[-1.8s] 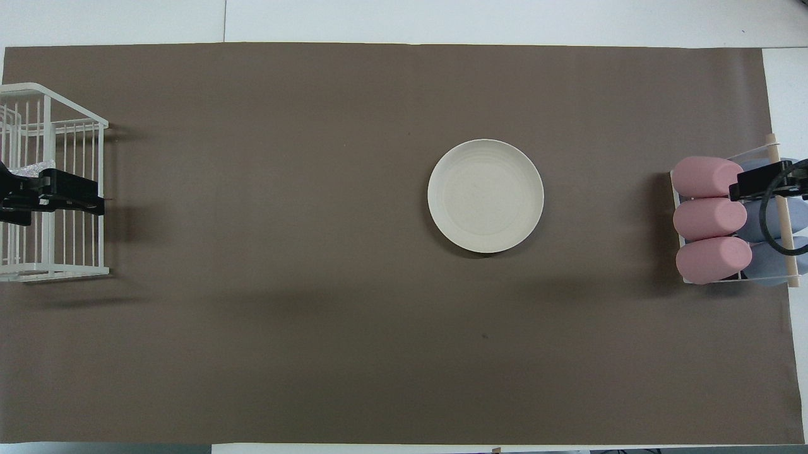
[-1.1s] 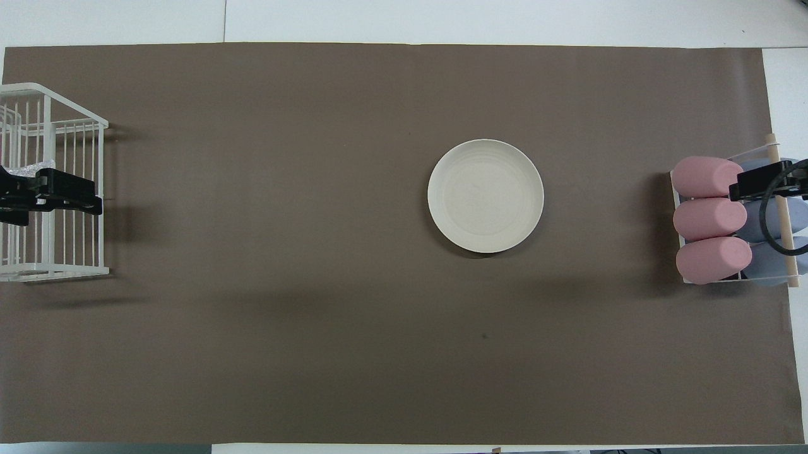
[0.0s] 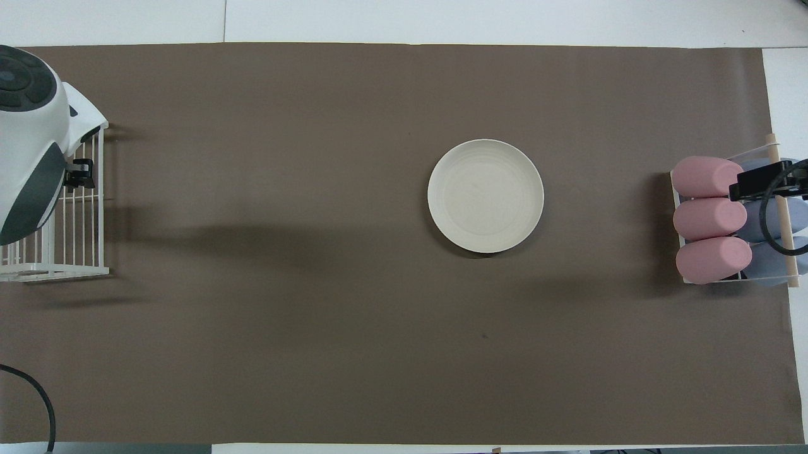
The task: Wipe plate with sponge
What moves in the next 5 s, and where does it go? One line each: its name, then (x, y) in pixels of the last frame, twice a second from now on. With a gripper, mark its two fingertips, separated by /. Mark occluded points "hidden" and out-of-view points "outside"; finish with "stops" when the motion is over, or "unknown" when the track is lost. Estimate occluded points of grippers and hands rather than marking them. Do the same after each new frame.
silver mesh sponge: hidden hidden hidden hidden hidden hidden (159, 205) (233, 207) (299, 236) (343, 259) (349, 263)
robot's left gripper: (54, 182)/outside (72, 177)/(5, 167) (70, 185)/(6, 176) (46, 184)/(24, 181) (30, 175)/(28, 175) (47, 186)/(44, 186) (142, 190)/(141, 192) (224, 201)/(223, 202) (284, 237)/(284, 238) (318, 251)/(318, 252) (325, 257)/(326, 258)
robot's right gripper: (804, 190)/(735, 192) (804, 190)/(735, 192) (804, 190)/(735, 192) (798, 199)/(729, 191) (744, 212)/(679, 180) (619, 246)/(581, 183) (533, 275)/(515, 203) (418, 277)/(428, 202) (409, 306)/(415, 237) (371, 307)/(375, 241) (359, 303)/(361, 256)

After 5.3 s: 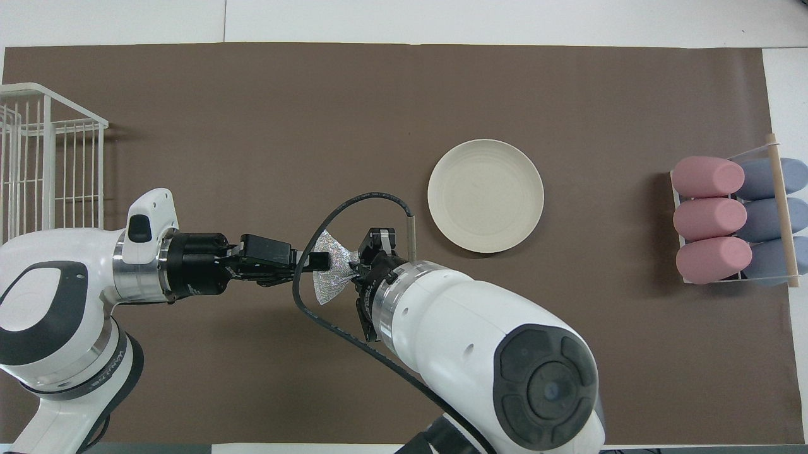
silver mesh sponge: (347, 267) (350, 267) (384, 251) (449, 231) (473, 229) (495, 216) (481, 213) (470, 210) (490, 200) (468, 209) (442, 212)
robot's left gripper: (326, 260)/(326, 261) (326, 265)/(326, 269) (314, 266)/(310, 283) (268, 255)/(252, 272) (203, 275)/(167, 281) (166, 273)/(121, 276) (164, 272)/(119, 275) (160, 268)/(114, 272) (173, 264)/(132, 273) (188, 251)/(154, 268) (204, 243)/(178, 266)
robot's right gripper: (358, 276)/(359, 264) (359, 272)/(359, 268) (403, 244)/(403, 240) (469, 228)/(468, 225) (476, 233)/(475, 230) (508, 211)/(506, 208) (492, 208)/(491, 206) (469, 213)/(468, 210) (510, 195)/(509, 192) (463, 214)/(461, 212) (457, 210)/(456, 207)

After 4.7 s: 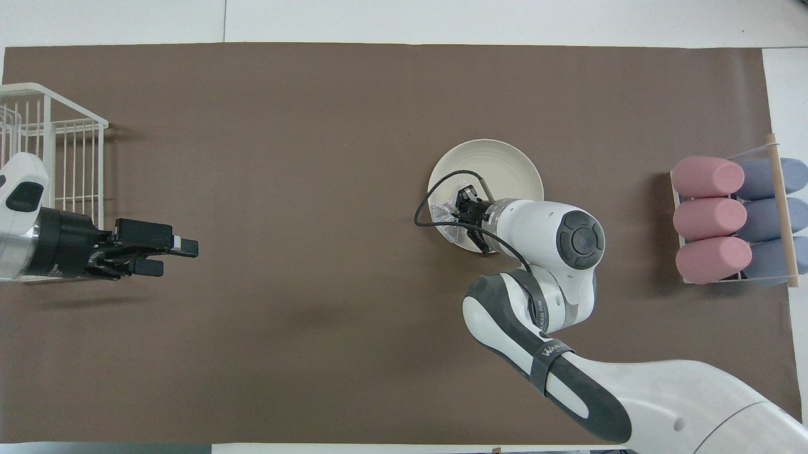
silver mesh sponge: (451, 217) (434, 207) (389, 223) (362, 241) (359, 250) (356, 250) (353, 251) (348, 255) (345, 259) (237, 261) (157, 253)
robot's left gripper: (198, 248)/(168, 268) (209, 239)/(187, 264) (244, 224)/(233, 256) (320, 221)/(309, 255) (330, 223)/(317, 254) (330, 238)/(319, 263) (331, 250)/(330, 252) (330, 250)/(329, 252) (302, 246)/(301, 247) (218, 251)/(216, 253) (119, 243)/(117, 243)
robot's right gripper: (459, 216)/(458, 213) (446, 203)/(445, 200) (423, 211)/(422, 207) (362, 255)/(361, 251) (358, 257)/(357, 253) (358, 256)/(357, 252) (358, 256)/(357, 252) (369, 259)/(361, 233) (487, 202)/(444, 158) (652, 162)/(592, 141) (718, 175)/(655, 164)

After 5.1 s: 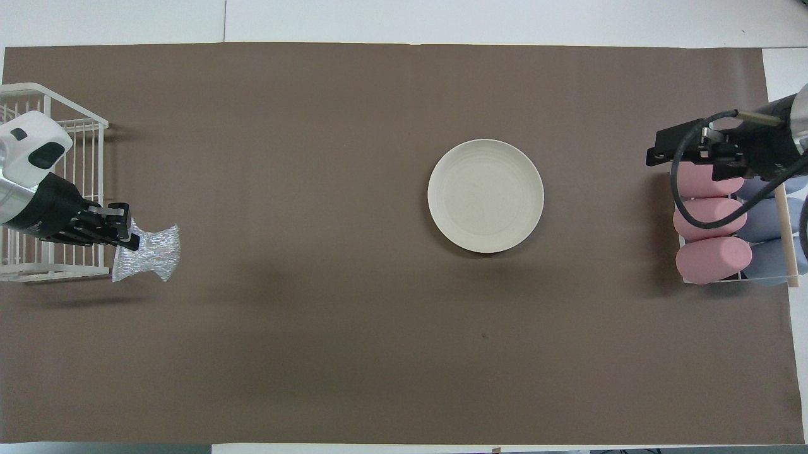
silver mesh sponge: (146, 252) (41, 227) hidden (18, 190) (21, 188) (25, 183) (24, 179) stops
robot's left gripper: (106, 241)/(103, 241) outside outside (17, 179)/(14, 179) (25, 175)/(22, 175) (53, 170)/(1, 173) (66, 169)/(1, 172) (33, 170)/outside (44, 211)/outside (86, 222)/(15, 234) (97, 213)/(28, 226)
robot's right gripper: (724, 179)/(661, 169) (773, 187)/(703, 191) (806, 194)/(734, 198) (806, 204)/(736, 207) (800, 210)/(732, 213) stops

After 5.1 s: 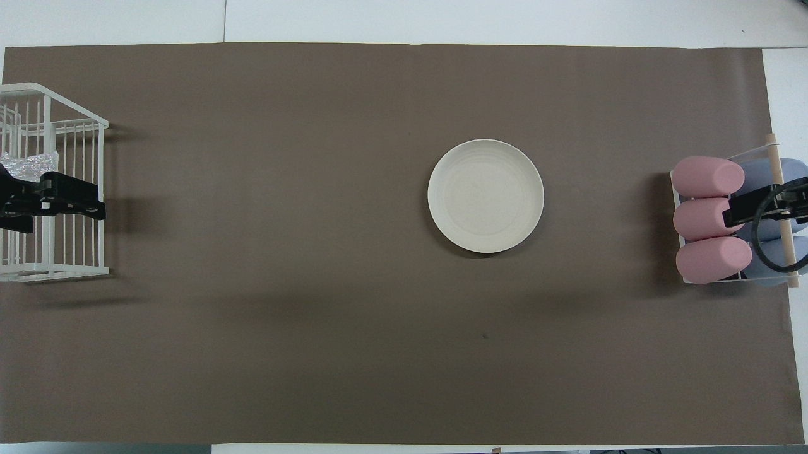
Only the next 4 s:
robot's right gripper: (797, 214)/(729, 217) (797, 214)/(729, 217) (799, 210)/(731, 214) outside/(747, 207) stops

